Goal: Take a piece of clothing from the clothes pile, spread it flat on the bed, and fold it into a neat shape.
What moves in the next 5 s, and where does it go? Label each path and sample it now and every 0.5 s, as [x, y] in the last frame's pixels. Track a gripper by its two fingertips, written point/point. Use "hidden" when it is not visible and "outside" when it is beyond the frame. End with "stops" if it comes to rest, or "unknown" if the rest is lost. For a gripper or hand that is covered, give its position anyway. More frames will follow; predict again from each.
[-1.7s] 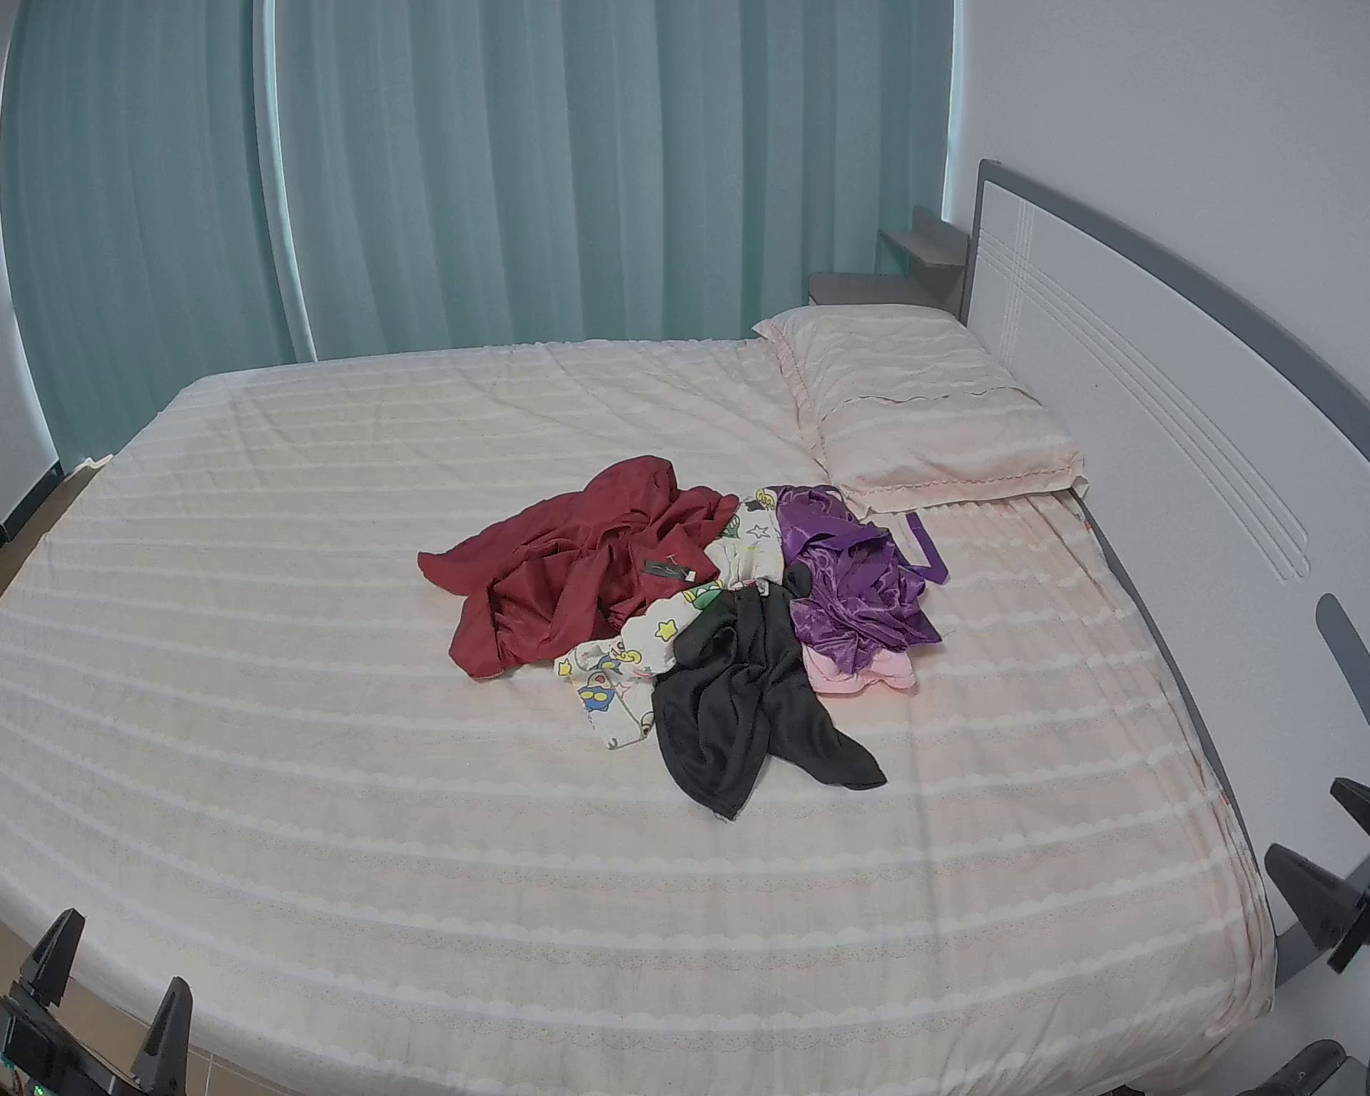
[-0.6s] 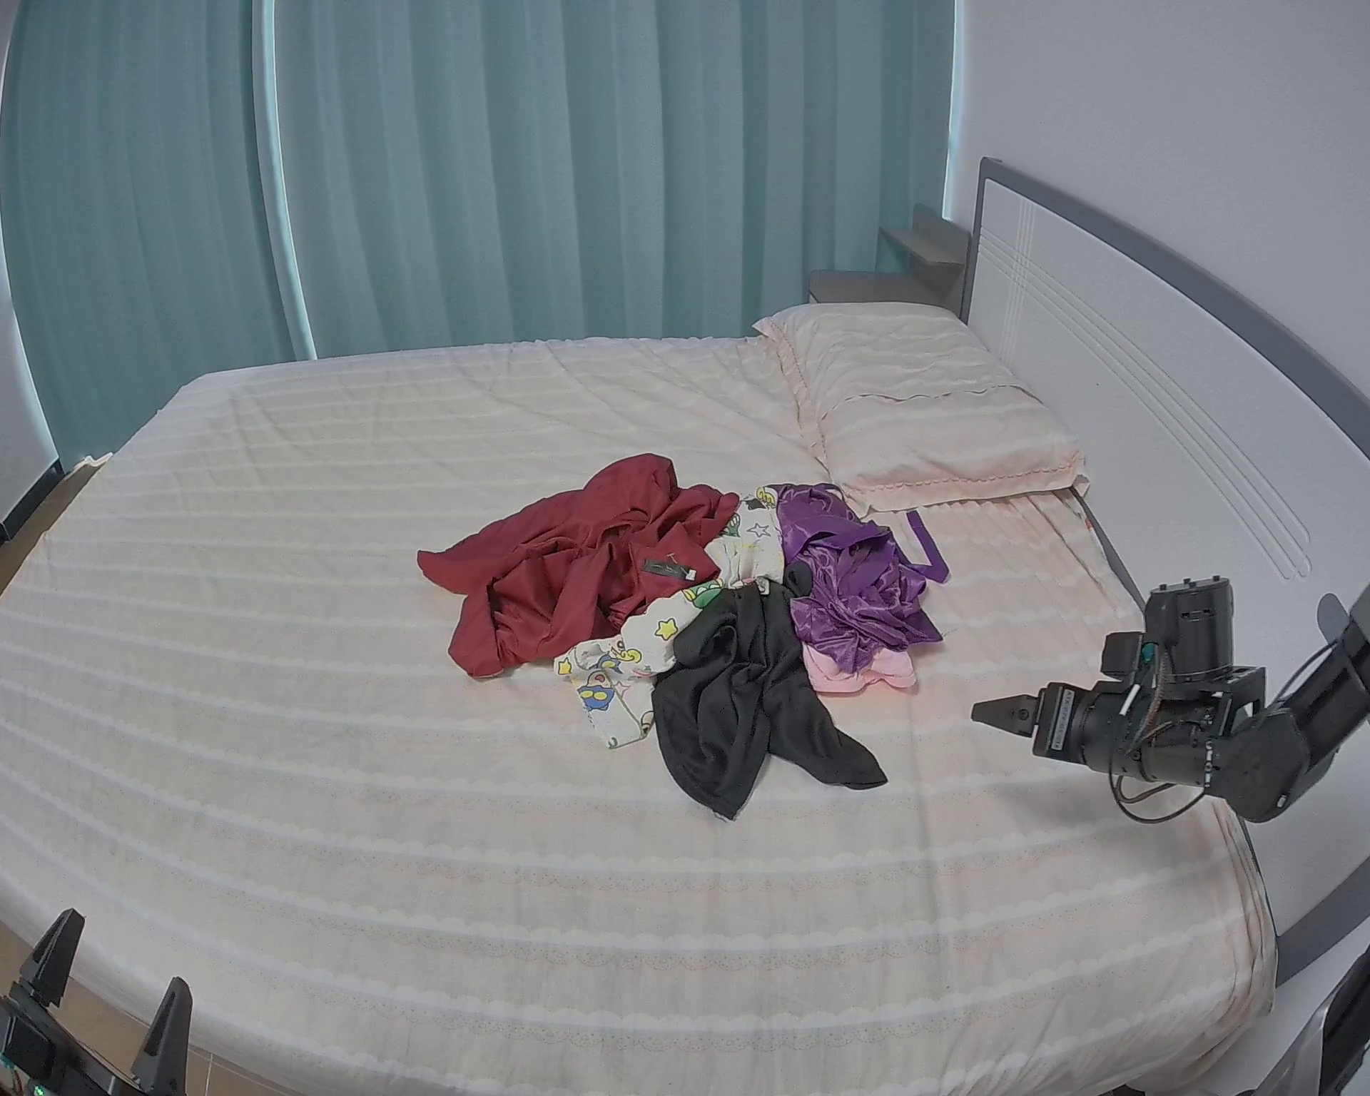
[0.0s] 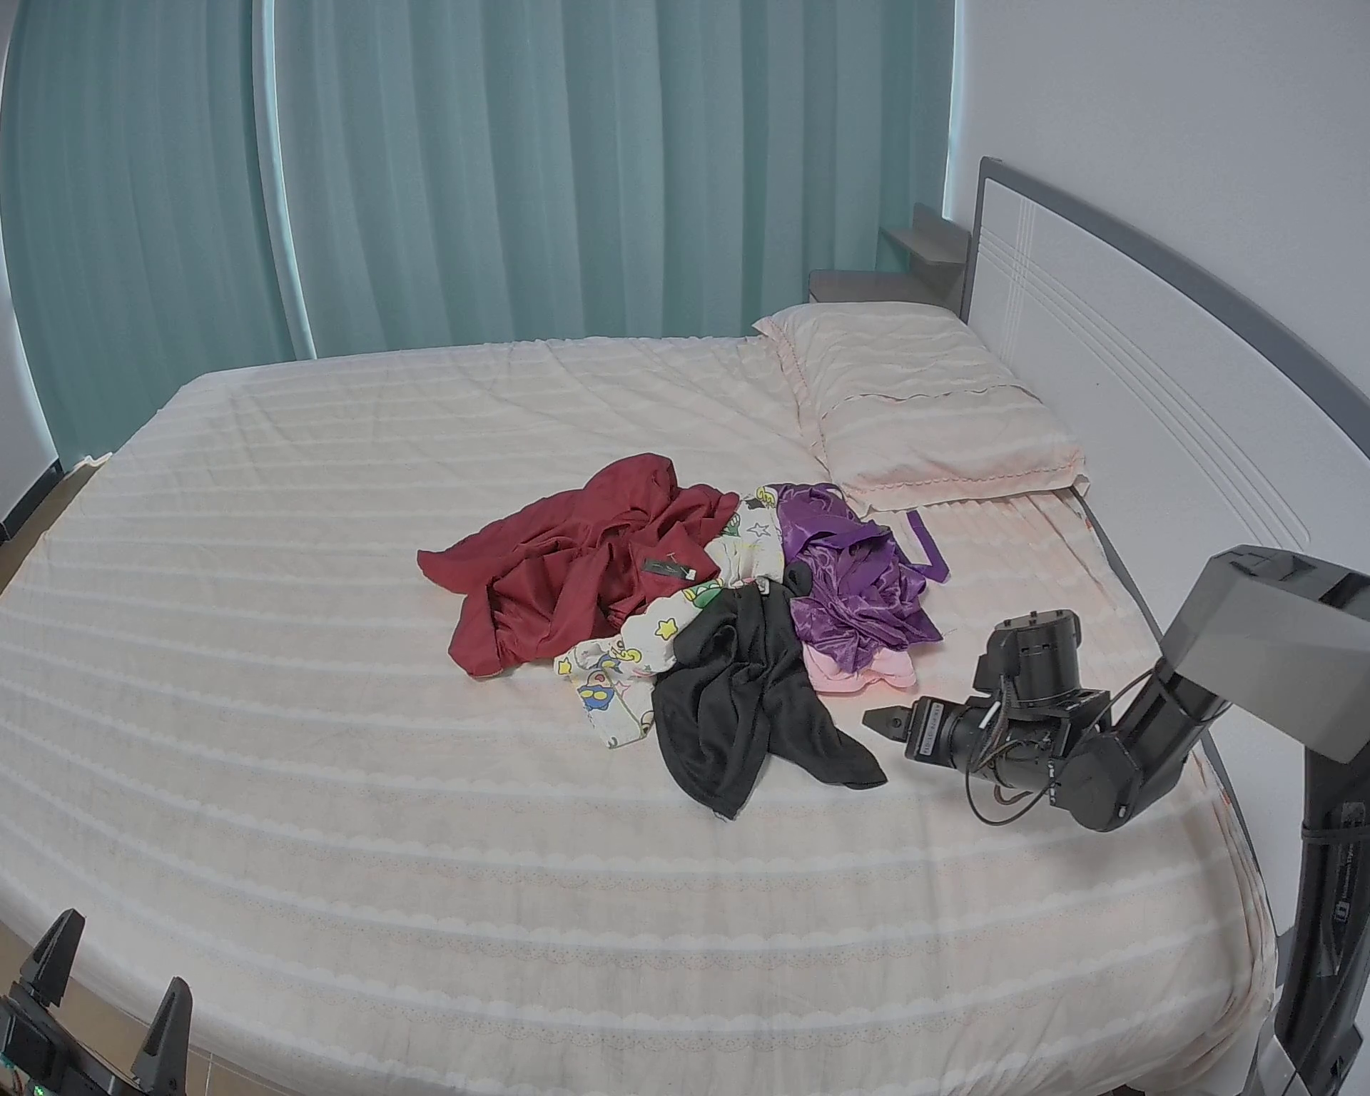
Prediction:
black T-shirt: [749, 696] [749, 696] [748, 696] [747, 696] [760, 712] [768, 731] [767, 734] [777, 733] [796, 728] [820, 725] [836, 731]
robot's left gripper: [78, 914]/[178, 979] [77, 914]/[178, 978] [77, 914]/[178, 978] [77, 914]/[178, 978] [55, 889]/[155, 966] [122, 836]/[218, 930] [311, 816]/[409, 889] [520, 831]/[631, 878] [593, 809]/[708, 846] [622, 770]/[735, 785] [595, 746]/[699, 743]
robot's right gripper: [871, 715]/[950, 734] [824, 726]/[902, 742] [780, 746]/[858, 759] [821, 739]/[825, 741] [853, 774]/[857, 776] [876, 808]/[879, 809] [871, 774]/[875, 775] [865, 652]/[868, 653] [872, 602]/[874, 603] [909, 564]/[910, 565] [964, 516]/[963, 517]

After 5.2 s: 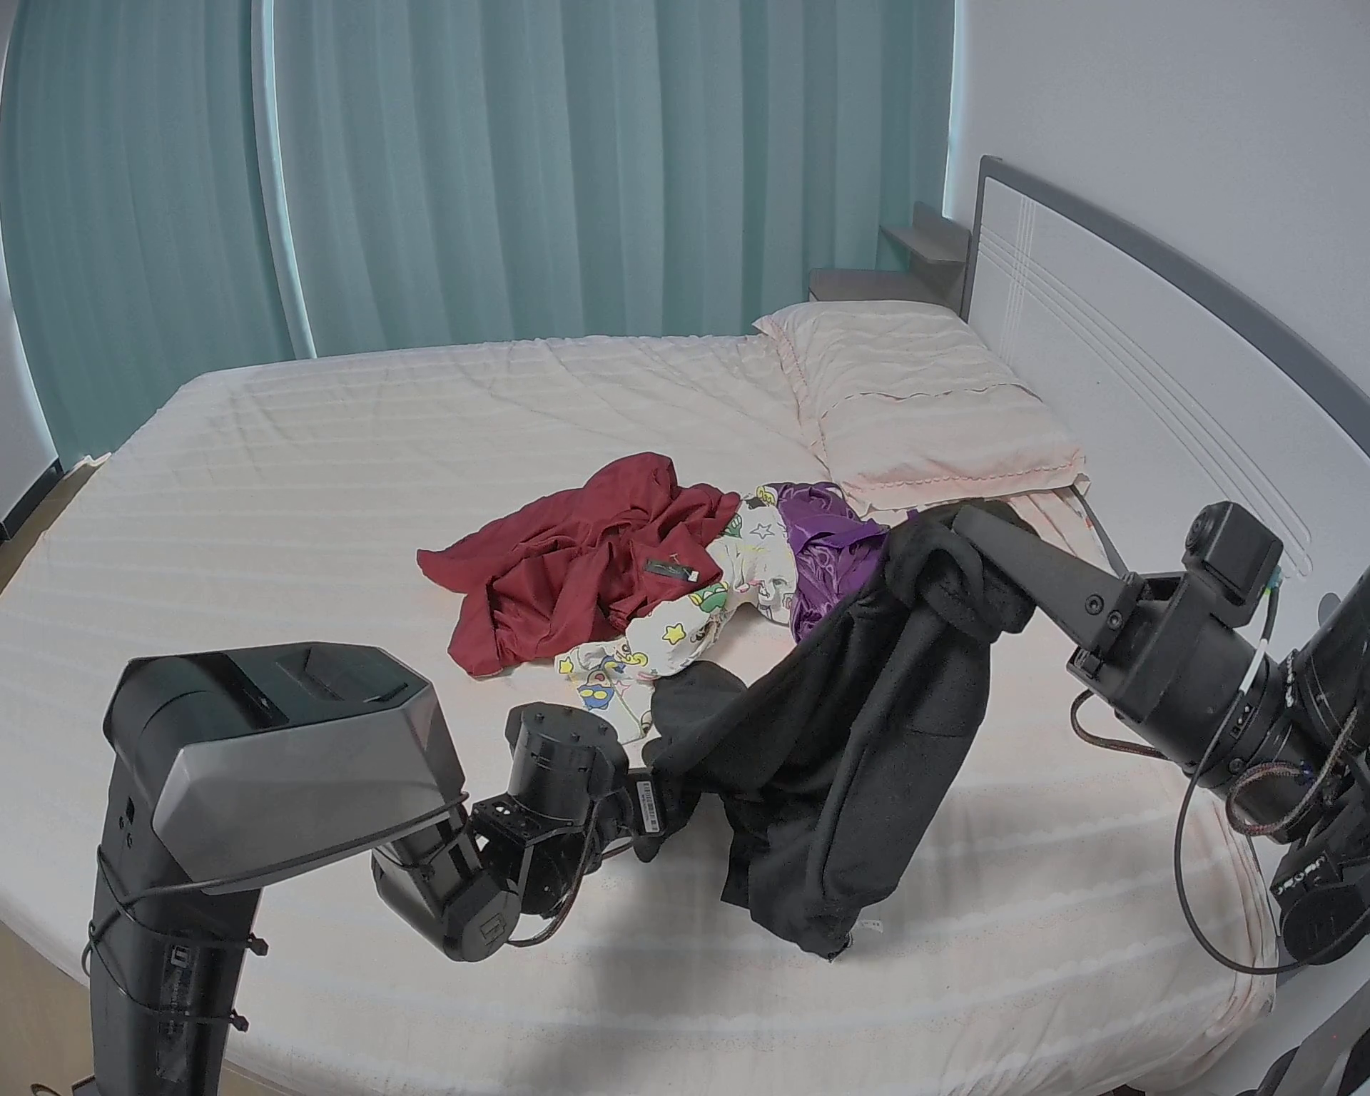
black T-shirt: [839, 734] [812, 768] [780, 782] [746, 781] [732, 793] [731, 791] [728, 783] [730, 783] [747, 798] [756, 809] [756, 812]
robot's left gripper: [578, 768]/[668, 761] [632, 764]/[640, 763] [625, 758]/[634, 756] [504, 772]/[512, 770] [471, 787]/[478, 784] [464, 794]/[471, 791] [458, 781]/[465, 778] [453, 775]/[459, 772] [447, 778]/[454, 775] [439, 770]/[446, 766] [439, 769]/[445, 765]
robot's right gripper: [967, 515]/[967, 517] [906, 586]/[907, 588] [855, 639]/[858, 639] [900, 537]/[903, 539] [941, 611]/[945, 613] [947, 620]/[951, 622] [943, 624]/[947, 626] [935, 622]/[939, 624] [919, 628]/[923, 630] stops

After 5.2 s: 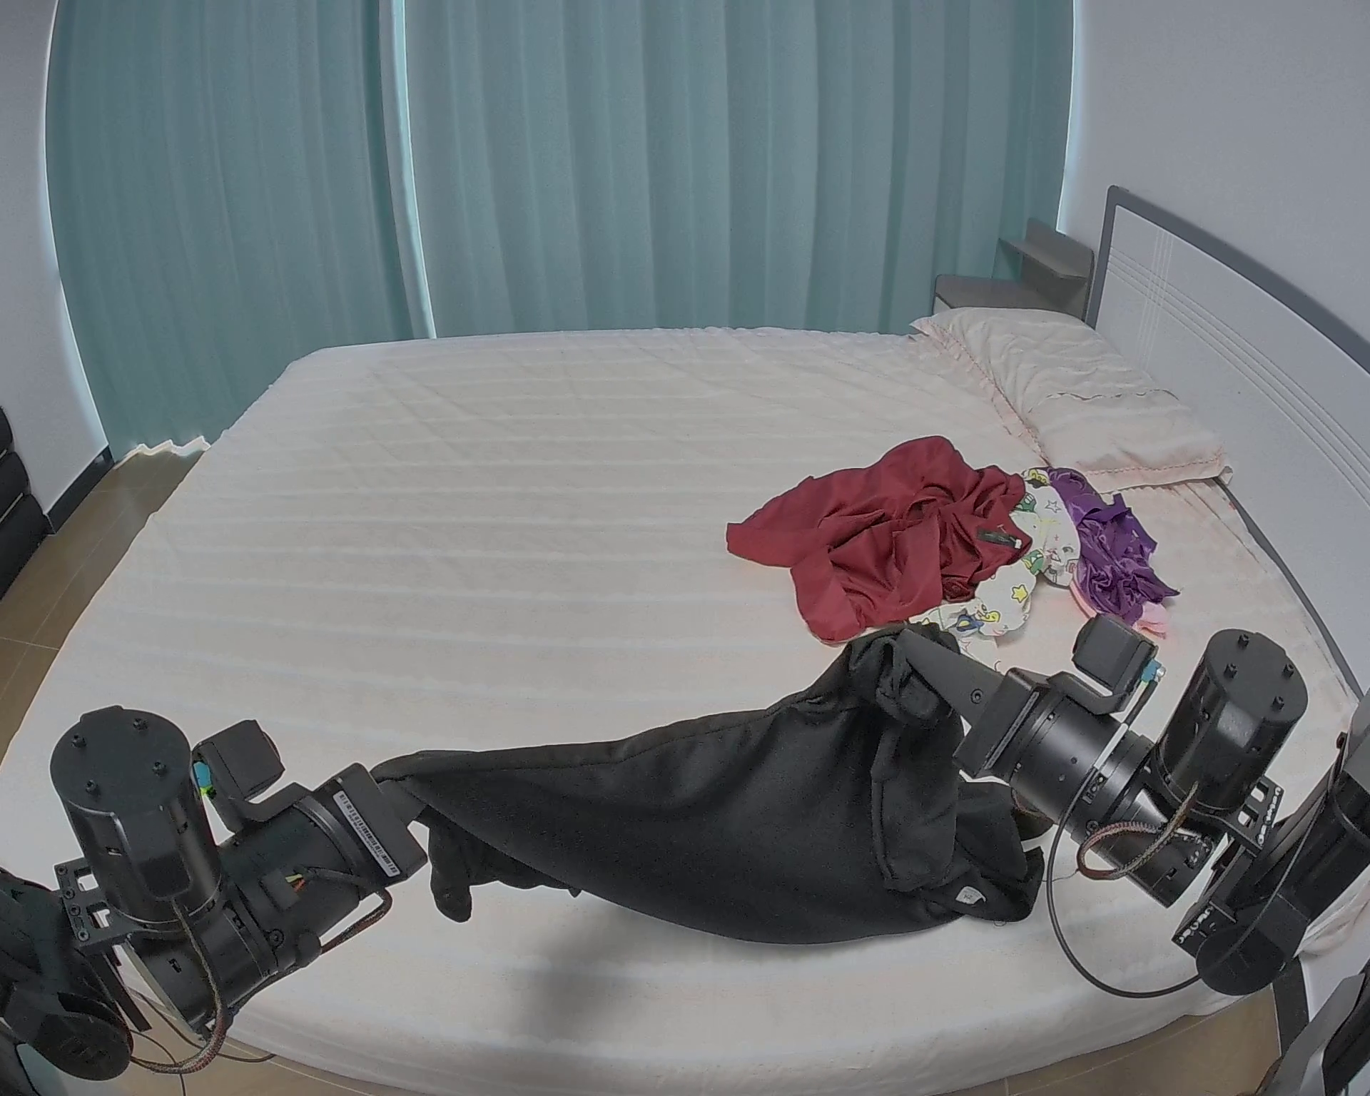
black T-shirt: [756, 813] [756, 814] [755, 811] [752, 803] [729, 739] [706, 676] [676, 637] [676, 654] [684, 698] [680, 766] [673, 829]
robot's left gripper: [437, 768]/[443, 765] [435, 768]/[442, 765] [435, 768]/[441, 764] [423, 763]/[429, 759] [335, 717]/[340, 712] [248, 622]/[252, 616] [308, 554]/[314, 547] [405, 548]/[411, 541] [431, 550]/[437, 544] [453, 608]/[458, 604] [424, 666]/[488, 625]
robot's right gripper: [908, 638]/[912, 639] [909, 637]/[913, 638] [929, 614]/[934, 616] [987, 636]/[990, 637] [1080, 554]/[1081, 555] [1197, 249]/[1197, 255] [1034, 254]/[1038, 259] [990, 351]/[994, 354] [967, 377]/[971, 380] [929, 449]/[933, 452] [874, 528]/[920, 551]

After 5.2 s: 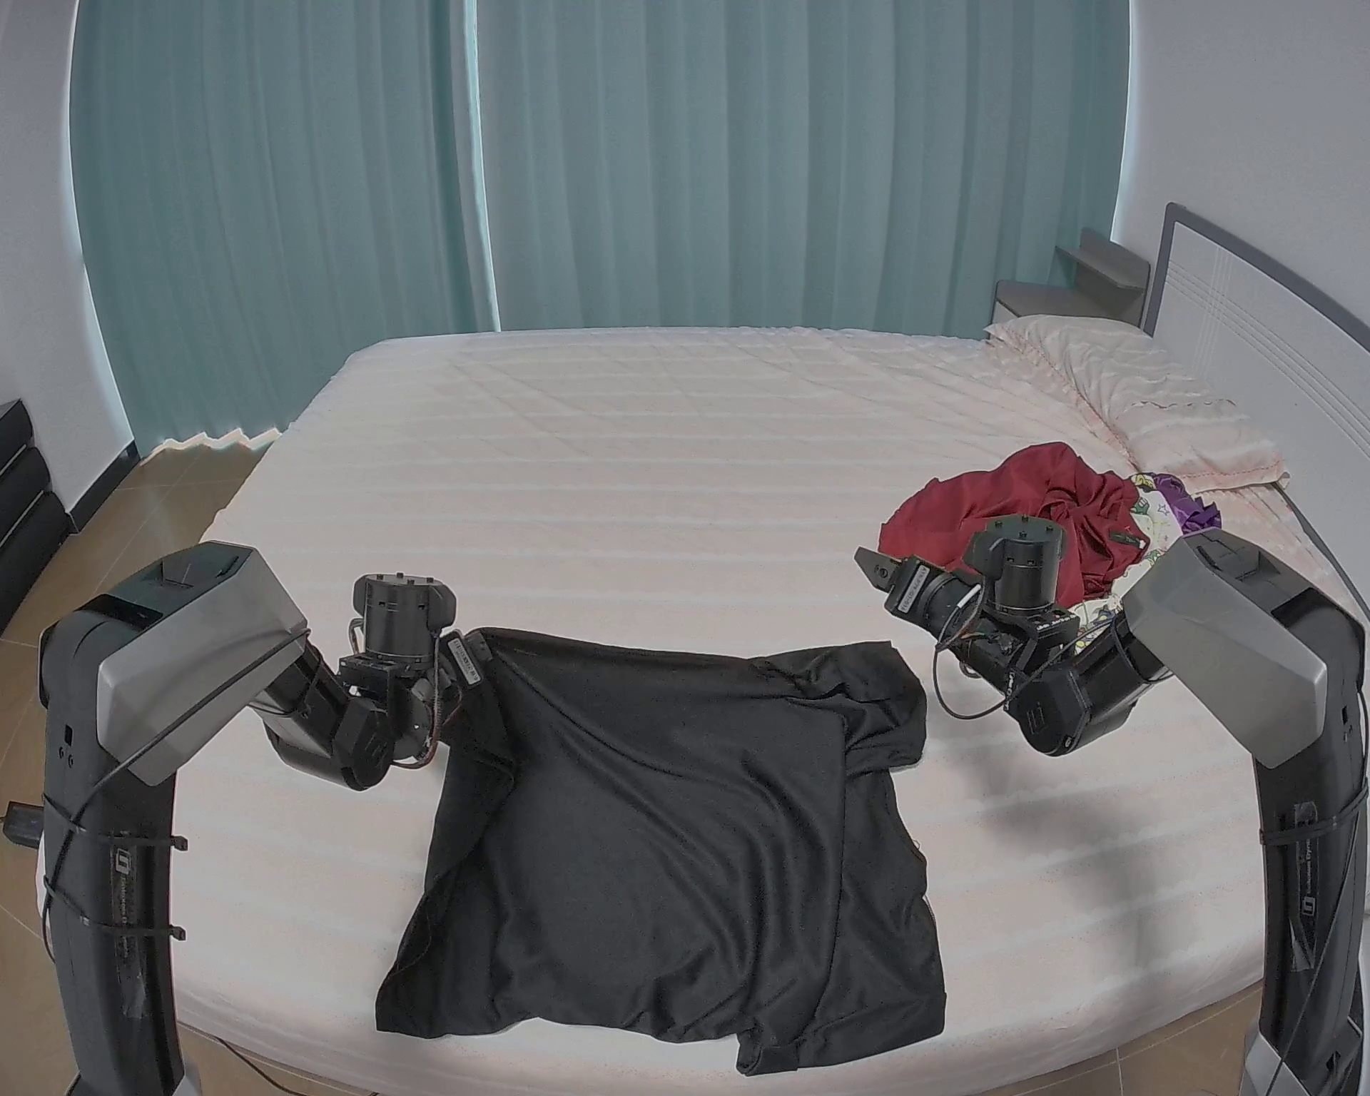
robot's left gripper: [393, 682]/[472, 641] [355, 684]/[430, 645] [414, 709]/[479, 651] [402, 681]/[451, 601] [370, 737]/[418, 662] [384, 761]/[441, 700] [433, 741]/[437, 738] [377, 659]/[381, 656] [370, 664]/[400, 638] [350, 710]/[409, 658] [338, 818]/[401, 758]
robot's right gripper: [871, 552]/[941, 586] [894, 621]/[962, 656] [893, 665]/[961, 696] [892, 691]/[960, 721] [880, 706]/[947, 735] [861, 712]/[928, 739] [893, 726]/[897, 728] [945, 661]/[948, 663] [941, 632]/[952, 638] [942, 638]/[1003, 673] [969, 714]/[1033, 748]

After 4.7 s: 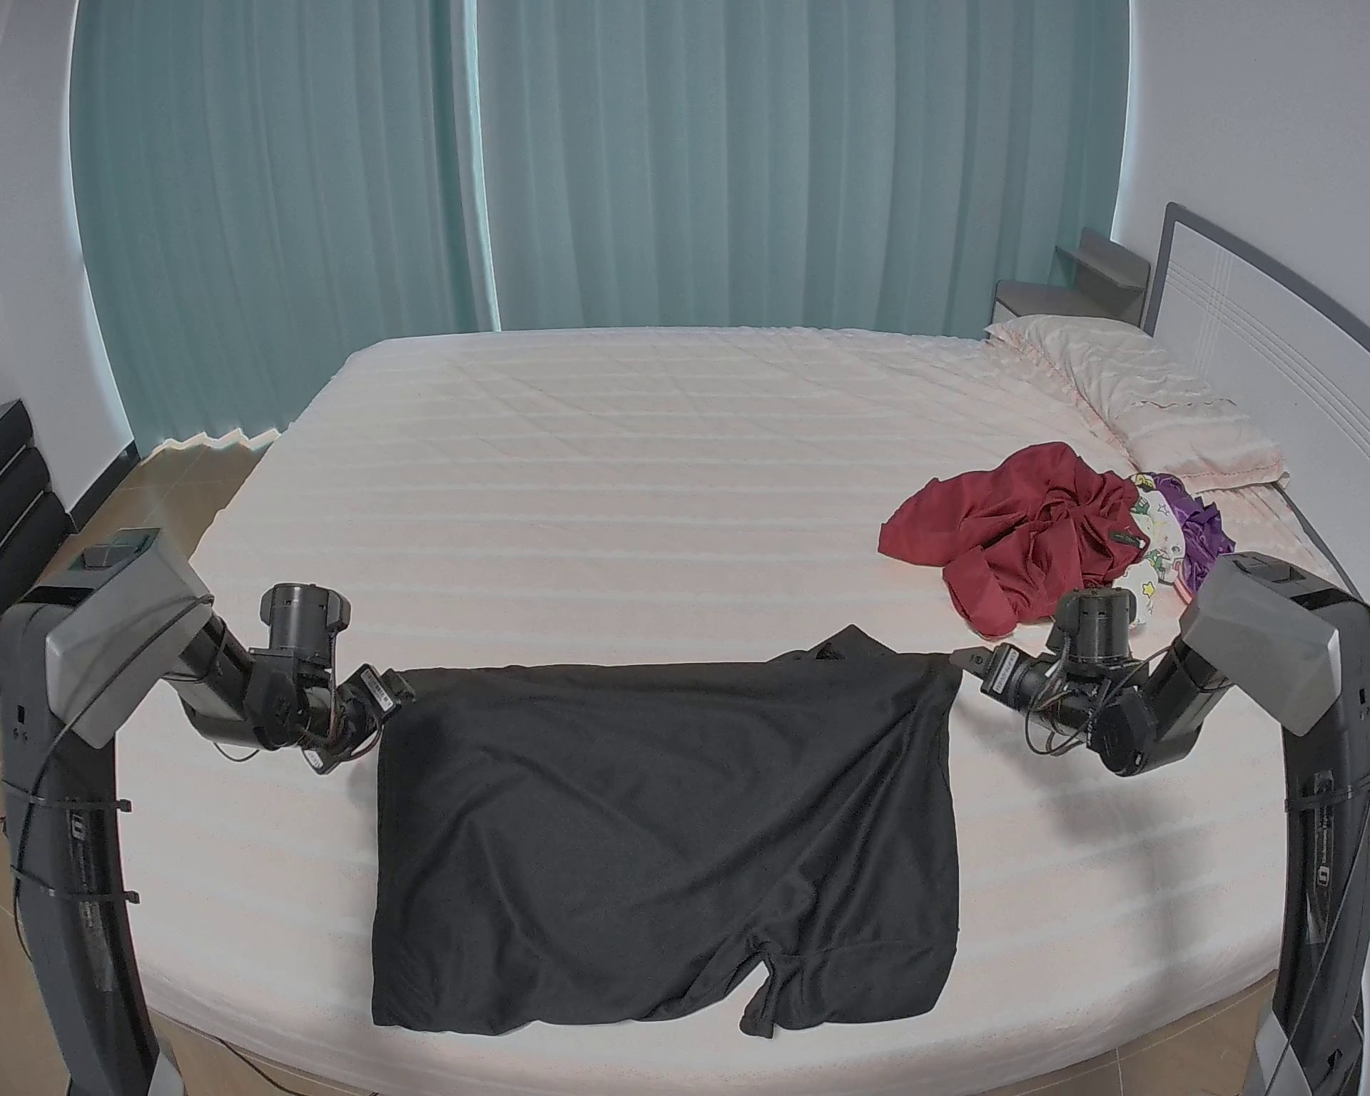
black T-shirt: [666, 837] [667, 827] [670, 783] [670, 773] [670, 773] [668, 773] [684, 776] [700, 792] [701, 814] stops
robot's left gripper: [346, 751]/[407, 697] [344, 875]/[409, 815] [365, 929]/[435, 877] [368, 938]/[446, 899] [412, 932]/[418, 929] [393, 924]/[399, 921] [398, 931]/[403, 929] [382, 949]/[388, 947] [365, 991]/[407, 982] [341, 946]/[425, 916] [339, 901]/[412, 855]
robot's right gripper: [958, 656]/[1019, 692] [966, 749]/[1031, 781] [941, 818]/[1008, 845] [918, 851]/[989, 873] [892, 888]/[968, 902] [868, 877]/[930, 887] [949, 865]/[953, 866] [1041, 879]/[1044, 880] [1004, 927]/[1049, 928] [971, 851]/[1038, 858] [969, 822]/[1030, 844]

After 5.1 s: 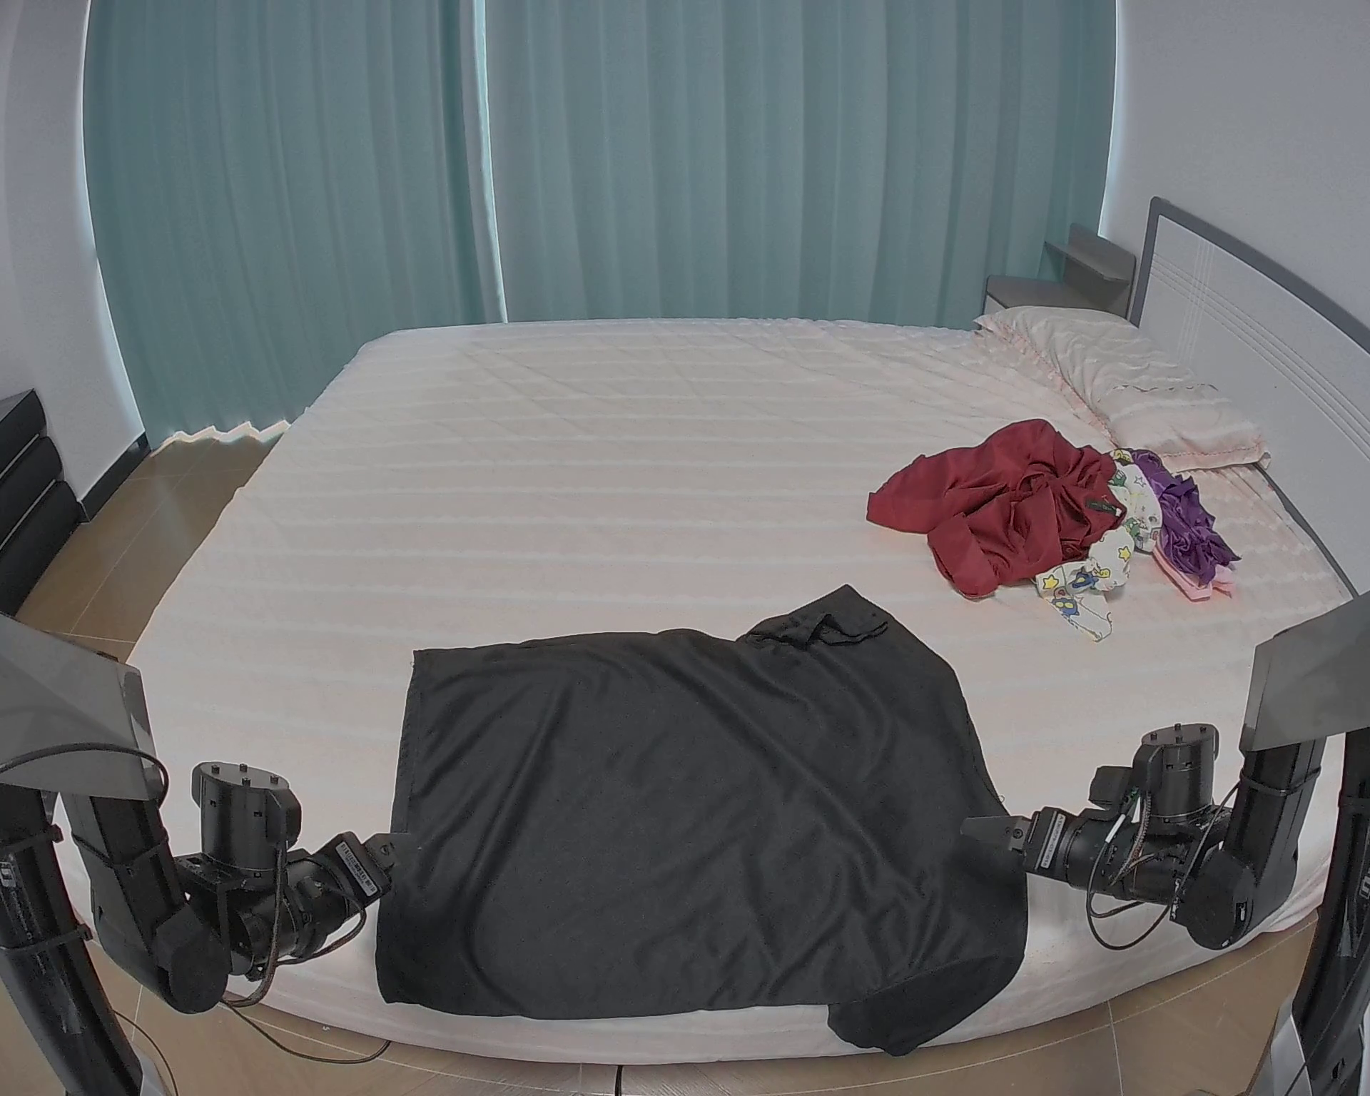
black T-shirt: [698, 822] [700, 856] [720, 864] [741, 871] [745, 914] [747, 931] stops
robot's right gripper: [967, 823]/[1029, 845] [958, 832]/[1021, 851] [954, 837]/[1017, 856] [953, 838]/[1016, 857] [939, 793]/[996, 827] [883, 686]/[936, 750] [887, 674]/[938, 737] [906, 681]/[912, 688] [923, 614]/[925, 617] [906, 648]/[956, 710] [895, 667]/[934, 716]

